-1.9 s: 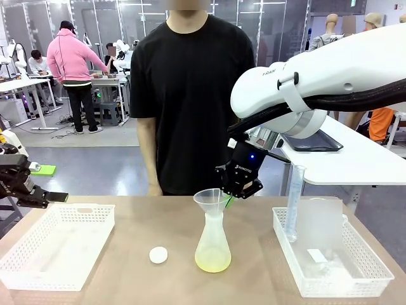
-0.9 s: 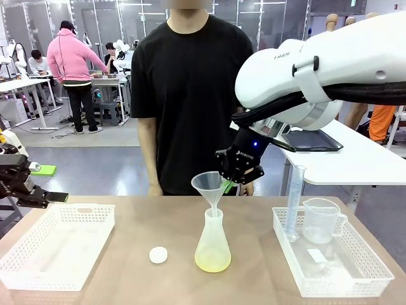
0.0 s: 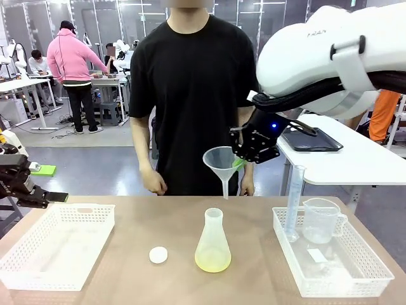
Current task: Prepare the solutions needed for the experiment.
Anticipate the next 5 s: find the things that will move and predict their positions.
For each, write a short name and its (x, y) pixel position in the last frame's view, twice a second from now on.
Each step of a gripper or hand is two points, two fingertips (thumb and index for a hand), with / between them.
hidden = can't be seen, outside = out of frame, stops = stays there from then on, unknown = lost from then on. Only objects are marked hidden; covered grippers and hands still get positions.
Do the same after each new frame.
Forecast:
clear plastic funnel: (223, 164) (285, 175) (324, 184) (325, 198) (323, 217) (320, 234) (322, 243) (325, 250) (329, 256) stops
conical flask with yellow liquid: (213, 245) (213, 245) (213, 245) (213, 224) (208, 202) (201, 189) (196, 191) (192, 191) (187, 191) (189, 190) (193, 190)
white screw cap: (159, 255) (159, 255) (159, 255) (159, 255) (159, 255) (159, 255) (161, 247) (171, 208) (181, 170) (186, 162) (189, 162)
hand on the left: (166, 189)/(162, 194) (193, 195)/(184, 213) (212, 209)/(214, 232) (210, 189)/(218, 210) (202, 170)/(213, 187) (188, 187)/(192, 202) (172, 237)/(164, 254) (180, 201)/(172, 213) (187, 165)/(180, 172) (190, 158)/(184, 165) (192, 157)/(187, 167)
hand on the right: (242, 194)/(247, 197) (244, 193)/(249, 196) (246, 191)/(247, 194) (246, 190)/(247, 194) (225, 184)/(226, 191) (199, 177)/(202, 186) (186, 173)/(195, 180) (187, 168)/(188, 178) (188, 164)/(182, 177) (190, 163)/(184, 177) (192, 163)/(189, 177)
robot's right gripper: (237, 168)/(236, 167) (302, 180)/(300, 179) (339, 192)/(338, 191) (339, 193)/(337, 192) (346, 220)/(344, 219) (335, 230)/(333, 229) (342, 235)/(323, 226) (348, 238)/(319, 225) (350, 238)/(318, 223) (350, 238)/(318, 223) (338, 221)/(307, 204)

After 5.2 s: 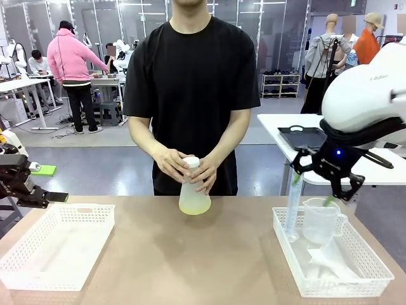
clear plastic funnel: (331, 257) (333, 255) (335, 253) (335, 253) (335, 253) (335, 253) (335, 253) (335, 253) (334, 250) (314, 198) (295, 146)
conical flask with yellow liquid: (194, 190) (188, 210) (183, 230) (181, 234) stops
white screw cap: (191, 162) (186, 182) (181, 201) (180, 205) stops
white perforated basket: (330, 253) (330, 253) (330, 253) (330, 253) (330, 253) (330, 253) (330, 253) (330, 253) (327, 251) (307, 200) (287, 148)
clear graduated cylinder: (294, 203) (294, 203) (294, 203) (294, 203) (294, 203) (294, 203) (294, 203) (294, 203) (292, 202) (279, 163) (266, 125)
clear measuring jug: (321, 220) (321, 220) (321, 220) (321, 220) (321, 220) (321, 220) (321, 220) (321, 220) (320, 219) (302, 179) (285, 138)
hand on the left: (193, 156)/(188, 167) (192, 176)/(178, 192) (192, 196)/(168, 216) (180, 176)/(176, 181) (185, 179)/(182, 183) (216, 180)/(216, 186) (260, 198)/(261, 207) (324, 254)/(341, 273) (336, 267)/(346, 284) (316, 208)/(322, 220) (295, 150)/(298, 156)
hand on the right: (193, 163)/(190, 177) (213, 172)/(211, 182) (233, 181)/(232, 187) (231, 186)/(232, 190) (232, 180)/(233, 185) (242, 174)/(242, 179) (261, 172)/(257, 178) (281, 194)/(278, 204) (284, 198)/(287, 207) (277, 163)/(279, 171) (270, 127)/(271, 135)
robot's left gripper: (56, 171)/(68, 195) (56, 171)/(68, 195) (56, 171)/(68, 195) (56, 171)/(68, 195) (56, 171)/(68, 195) (52, 169)/(65, 193) outside/(17, 161) outside/(6, 142) outside/(7, 147) (8, 121)/(29, 116) (20, 124)/(40, 112)
robot's right gripper: (325, 205)/(295, 185) (299, 185)/(281, 155) (295, 192)/(287, 158) (301, 197)/(294, 163) stops

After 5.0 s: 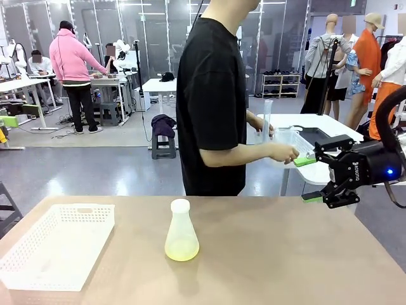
clear plastic funnel: (295, 146) (302, 140) (309, 134) stops
white perforated basket: (287, 148) (296, 142) (305, 136) (311, 133) stops
clear graduated cylinder: (266, 125) (277, 121) (287, 117) (294, 115) stops
clear measuring jug: (285, 138) (294, 133) (302, 127) (308, 124) stops
hand on the left: (295, 150)/(298, 156) (303, 143)/(305, 149) (311, 136)/(313, 143) (315, 135)/(317, 142) (313, 142)/(314, 149) (310, 150)/(311, 156) stops
hand on the right: (270, 127)/(271, 135) (280, 123)/(281, 131) (290, 120)/(291, 126) (296, 118)/(297, 123) outside outside outside outside outside outside outside
robot's left gripper: (20, 124)/(40, 112) (48, 136)/(67, 115) (68, 145)/(85, 121) (76, 147)/(94, 122) (104, 176)/(128, 153) (125, 197)/(150, 176) (139, 204)/(163, 185) (152, 211)/(175, 194) (162, 219)/(184, 202) (171, 215)/(190, 198) (177, 221)/(197, 205)

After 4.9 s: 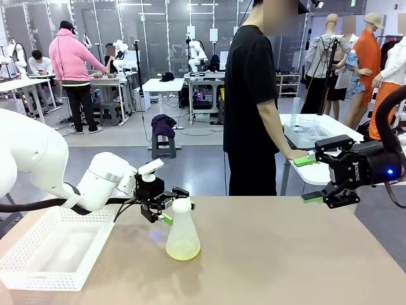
conical flask with yellow liquid: (183, 234) (183, 234) (182, 235) (178, 235) (173, 224) (151, 188) (128, 153) (74, 147) (46, 178) (46, 209) (56, 213)
white screw cap: (181, 205) (181, 205) (178, 206) (178, 204) (172, 194) (145, 159) (118, 123) (57, 117) (25, 149) (27, 180) (42, 187)
robot's left gripper: (176, 220)/(196, 204) (180, 220)/(198, 207) (188, 218)/(195, 213) (191, 218)/(196, 215) (191, 211)/(196, 207) (180, 174)/(185, 171) (140, 134)/(145, 130) (74, 123)/(79, 119) (42, 155)/(47, 150) (44, 190)/(49, 184) (59, 200)/(63, 194)

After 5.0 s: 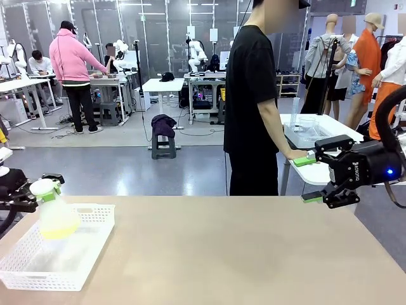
conical flask with yellow liquid: (56, 213) (59, 222) (58, 229) (62, 227) stops
white screw cap: (42, 187) (47, 196) (49, 202) (53, 200) stops
robot's left gripper: (59, 200)/(63, 194) (63, 209)/(68, 203) (64, 217)/(69, 212) (68, 214)/(72, 209) (66, 216)/(75, 207) (55, 222)/(74, 203) (46, 225)/(67, 204) (46, 224)/(67, 204) (46, 224)/(67, 204) (46, 224)/(67, 203) (45, 220)/(63, 201)

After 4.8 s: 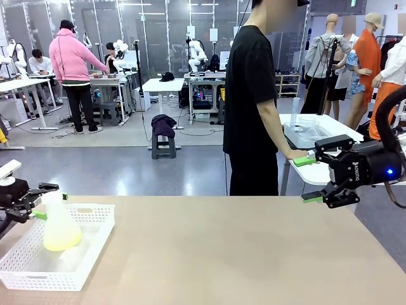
robot's left gripper: (47, 220)/(66, 200) (29, 215)/(48, 196) outside/(6, 146) outside/(21, 102) (52, 70)/(65, 38) (65, 61)/(73, 28) (62, 54)/(73, 24) (35, 60)/(66, 52) (34, 57)/(65, 49) (33, 65)/(67, 82) (41, 68)/(74, 91)

